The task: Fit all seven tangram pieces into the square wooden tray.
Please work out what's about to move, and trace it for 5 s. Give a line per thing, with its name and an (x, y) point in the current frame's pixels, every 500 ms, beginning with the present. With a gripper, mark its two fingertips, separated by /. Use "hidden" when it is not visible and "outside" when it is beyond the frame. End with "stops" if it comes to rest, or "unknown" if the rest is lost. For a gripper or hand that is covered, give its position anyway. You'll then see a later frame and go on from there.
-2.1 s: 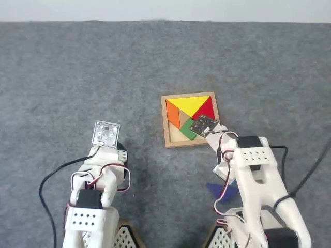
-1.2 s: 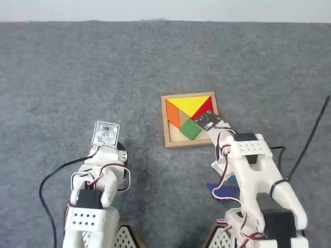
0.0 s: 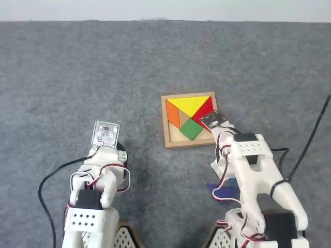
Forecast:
small light blue triangle: (231, 177) hidden hidden hidden (230, 178) hidden (228, 179) (228, 163) (210, 141) hidden hidden
right gripper: (225, 176)/(237, 166) (226, 180)/(237, 170) (226, 179)/(237, 170) (225, 179)/(236, 170) (225, 178)/(236, 169) (223, 180)/(233, 171) (223, 178)/(232, 172) (223, 163)/(232, 156) (206, 142)/(214, 134) (200, 136)/(204, 127) (203, 134)/(202, 124)

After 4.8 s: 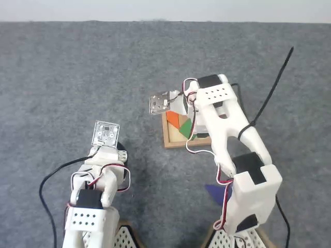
purple triangle: (221, 192) (221, 192) (221, 192) (221, 192) hidden hidden hidden hidden (228, 184) (228, 184) hidden
right gripper: (202, 134)/(202, 124) (203, 134)/(202, 123) (204, 130)/(204, 118) (206, 132)/(209, 119) (211, 151)/(214, 138) (217, 178)/(217, 164) (222, 198)/(222, 183) (227, 187)/(232, 173) (228, 181)/(236, 168) (224, 187)/(232, 172) (225, 190)/(231, 176)

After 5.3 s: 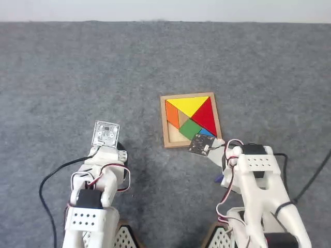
purple triangle: (229, 180) (229, 164) (215, 148) (198, 131) (191, 129) (187, 131) (187, 131) (184, 132) (178, 135) (174, 137) (173, 137)
right gripper: (229, 187)/(235, 174) (228, 172)/(235, 159) (212, 152)/(221, 141) (193, 132)/(203, 123) (185, 129)/(196, 121) (181, 131)/(192, 122) (181, 132)/(192, 122) (177, 135)/(189, 125) (173, 133)/(186, 122) (172, 127)/(185, 116) (178, 134)/(188, 126)

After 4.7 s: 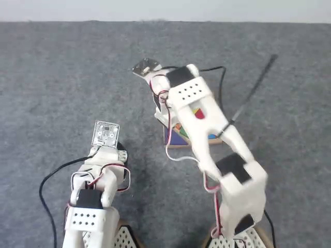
right gripper: (172, 124)/(185, 114) (183, 140)/(190, 134) (170, 146)/(174, 141) (172, 142)/(176, 138) (186, 135)/(190, 131) (194, 126)/(198, 123) (193, 121)/(197, 118) (191, 127)/(195, 124) (188, 132)/(193, 129) (187, 135)/(192, 132) (182, 136)/(186, 133)

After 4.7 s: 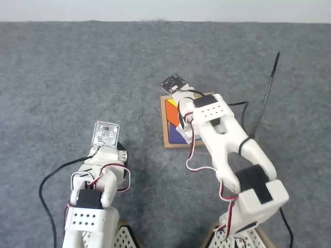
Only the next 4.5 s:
right gripper: (187, 136)/(191, 133) (179, 137)/(183, 133) (170, 138)/(174, 134) (161, 138)/(165, 135) (170, 137)/(174, 134) (178, 136)/(182, 132) (187, 134)/(191, 131) (191, 139)/(195, 136) (216, 162)/(221, 160) (237, 171)/(243, 169)

